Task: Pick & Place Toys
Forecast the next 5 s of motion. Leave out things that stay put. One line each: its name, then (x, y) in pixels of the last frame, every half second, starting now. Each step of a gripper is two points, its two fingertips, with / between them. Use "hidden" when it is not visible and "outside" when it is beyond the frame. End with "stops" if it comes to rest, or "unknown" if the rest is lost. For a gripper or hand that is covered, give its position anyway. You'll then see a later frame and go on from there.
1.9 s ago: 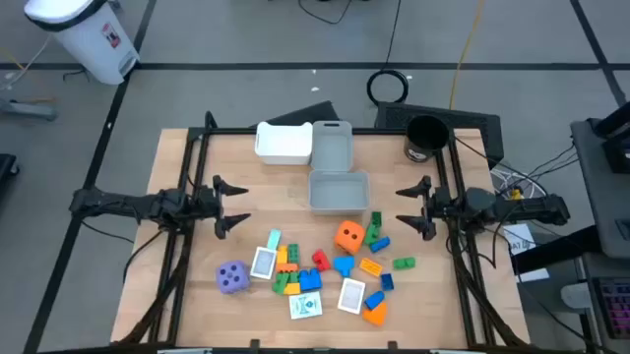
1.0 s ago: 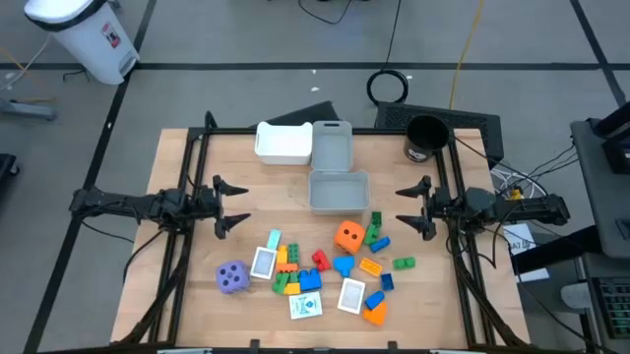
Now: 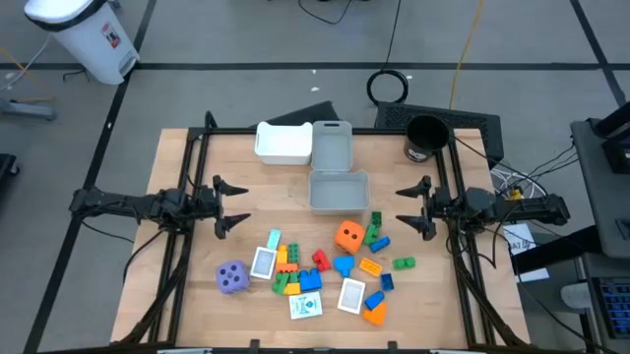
robot's right gripper: (396, 216)/(395, 194) (396, 216)/(395, 194) (396, 216)/(395, 194) (396, 216)/(395, 194) (410, 204)/(405, 184) (406, 204)/(403, 184) (398, 226)/(390, 205) (378, 247)/(371, 223) stops

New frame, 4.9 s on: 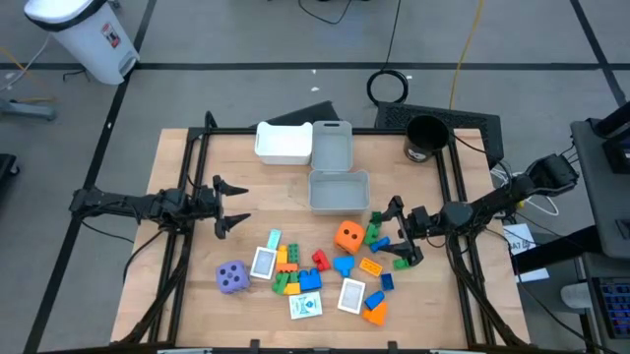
black cup: (425, 138) (425, 138) (425, 138) (423, 138) (423, 139) (423, 139) (423, 139) (420, 140) (414, 144) stops
robot's right gripper: (377, 246)/(370, 221) (377, 251)/(369, 228) (399, 287)/(381, 264) (427, 312)/(403, 291) (426, 306)/(403, 282) (428, 305)/(405, 280) (396, 291)/(384, 265) (362, 295)/(357, 270) (355, 307)/(344, 286) (346, 298)/(334, 279) (351, 294)/(337, 277)

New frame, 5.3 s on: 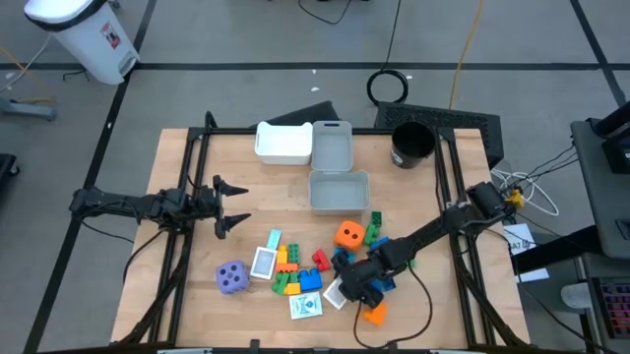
white-bordered card deck: (340, 292) (342, 292) (345, 269) (341, 225) (336, 199) (332, 188) (331, 193) (331, 181) (331, 153) (330, 139) (331, 142)
robot's right gripper: (350, 296)/(335, 278) (350, 293)/(339, 278) (354, 283)/(344, 264) (338, 210)/(337, 191) (336, 195)/(337, 178) (334, 198)/(335, 181) (334, 201)/(335, 184) (325, 191)/(327, 173) (322, 148)/(329, 135) (329, 144)/(340, 134) (329, 147)/(341, 138)

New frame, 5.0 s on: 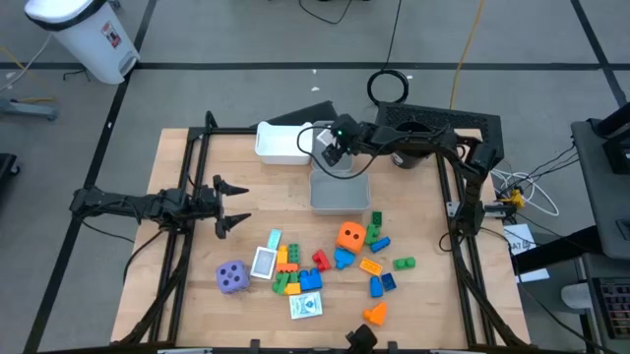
white-bordered card deck: (331, 142) (333, 157) stops
robot's left gripper: (249, 191)/(251, 214) (249, 191)/(251, 214) (249, 191)/(251, 214) (249, 191)/(251, 214) (249, 191)/(251, 214) (249, 191)/(251, 214) (249, 191)/(251, 214) (249, 191)/(251, 214) (249, 191)/(251, 214) (249, 190)/(251, 213) (244, 179)/(244, 192)
robot's right gripper: (329, 147)/(341, 138) (327, 153)/(342, 140) (321, 164)/(333, 147) (322, 205)/(326, 182) (354, 236)/(353, 214) (394, 229)/(391, 209) (393, 229)/(392, 210) (399, 221)/(397, 202) (394, 218)/(393, 199) stops

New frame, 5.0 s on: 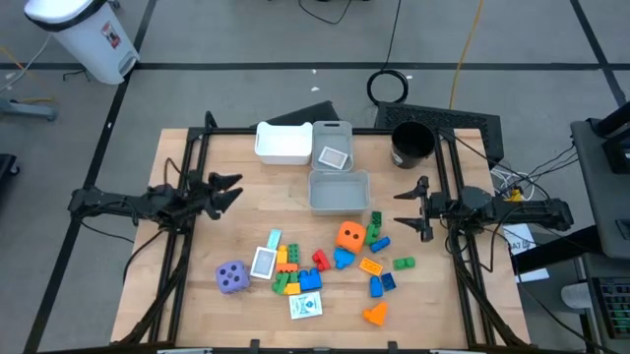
white-bordered card deck: (263, 263) (260, 263) (258, 263) (255, 262) hidden hidden (280, 188) (306, 145) (324, 134) (330, 144) (337, 156)
robot's left gripper: (244, 179)/(244, 192) (264, 225)/(274, 240) (251, 262)/(270, 274) (252, 257)/(270, 270) (242, 269)/(253, 278) (256, 258)/(259, 260) (299, 195)/(301, 197) (314, 156)/(316, 156) (324, 153)/(327, 154) stops

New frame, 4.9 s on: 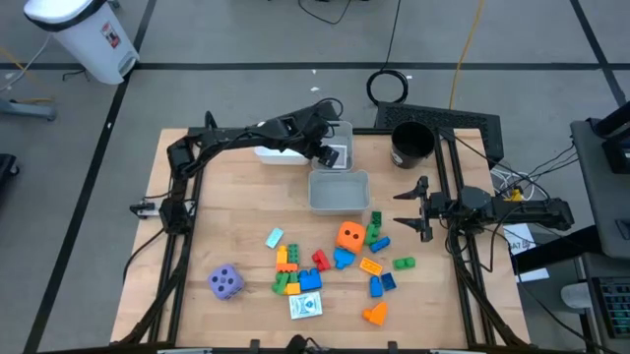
white and blue card box: (305, 305) (305, 305) (305, 305) (305, 305) (305, 305) (306, 306) (307, 307) hidden hidden hidden (320, 208)
robot's left gripper: (321, 151)/(330, 156) (327, 156)/(334, 163) (321, 249)/(321, 265) (309, 277)/(313, 291) (309, 268)/(313, 289) (310, 289)/(311, 315) (308, 297)/(307, 321) (298, 283)/(306, 307) (302, 281)/(309, 303) (301, 287)/(303, 291) (319, 235)/(321, 239)

